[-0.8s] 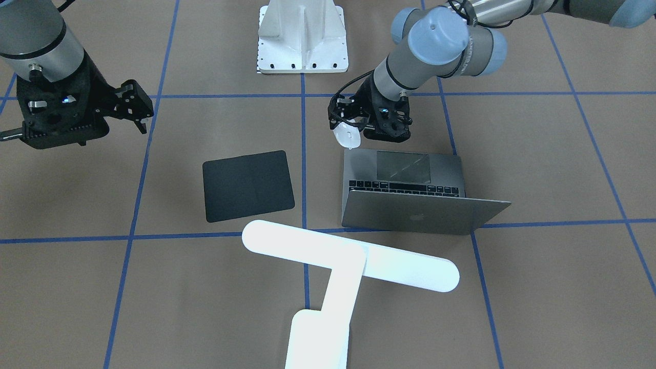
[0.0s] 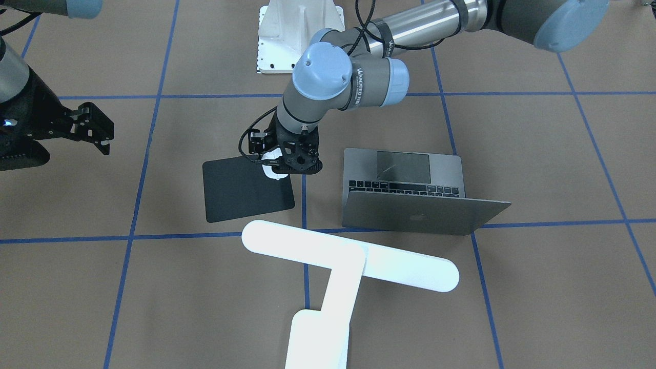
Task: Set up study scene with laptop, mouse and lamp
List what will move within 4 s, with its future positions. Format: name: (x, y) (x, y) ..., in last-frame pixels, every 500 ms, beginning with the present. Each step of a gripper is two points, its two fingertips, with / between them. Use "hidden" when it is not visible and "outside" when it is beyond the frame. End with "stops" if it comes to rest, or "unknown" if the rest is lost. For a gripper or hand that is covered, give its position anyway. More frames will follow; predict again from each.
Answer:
white computer mouse: (275, 163) (270, 173) (268, 180) (268, 183) stops
robot's left gripper: (286, 157)/(260, 156) (275, 170)/(249, 170) (280, 174)/(255, 175) (282, 173)/(253, 174) (309, 146)/(272, 146) (374, 132)/(336, 127) (471, 144)/(432, 135) (582, 149)/(541, 139) outside/(630, 139)
robot's right gripper: (105, 150)/(46, 158) (94, 158)/(36, 165) (93, 158)/(35, 165) (88, 159)/(29, 165) (77, 161)/(17, 167) (55, 180)/outside outside outside outside

